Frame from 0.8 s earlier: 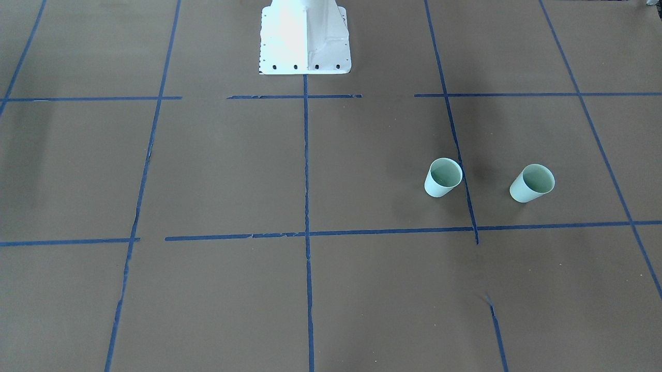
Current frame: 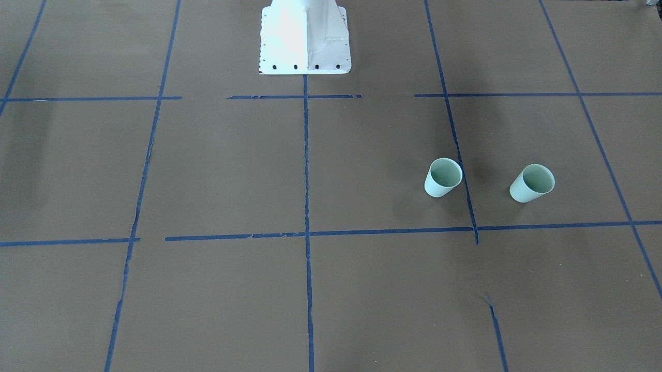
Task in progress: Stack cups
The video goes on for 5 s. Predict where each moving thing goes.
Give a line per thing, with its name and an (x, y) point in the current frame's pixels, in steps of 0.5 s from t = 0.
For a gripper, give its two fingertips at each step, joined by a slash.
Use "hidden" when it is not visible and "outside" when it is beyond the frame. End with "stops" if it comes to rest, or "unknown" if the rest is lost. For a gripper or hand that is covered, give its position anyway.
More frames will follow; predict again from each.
mint green cup: (532, 183) (532, 183) (532, 183) (532, 183) (532, 183) (527, 182) (514, 178) (502, 175) (483, 171) (460, 166) (455, 164)
black robot gripper: outside outside (595, 158)/(632, 157) (574, 165)/(601, 164) (552, 172)/(570, 171) (535, 176)/(546, 174) (525, 173)/(535, 171) (515, 170)/(523, 168) (497, 166)/(505, 163) (475, 161)/(482, 158) (469, 159)/(476, 156)

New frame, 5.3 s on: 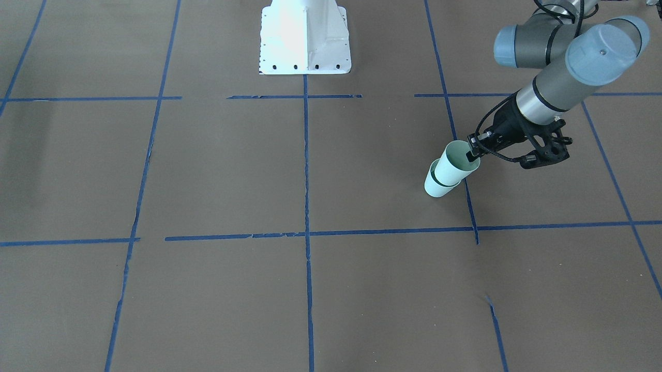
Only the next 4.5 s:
mint green cup: (456, 164) (453, 168) (449, 171) stops
black robot gripper: (470, 158)/(478, 155) (497, 155)/(516, 154) (525, 152)/(553, 153) (552, 149)/(591, 152) outside outside outside outside outside outside

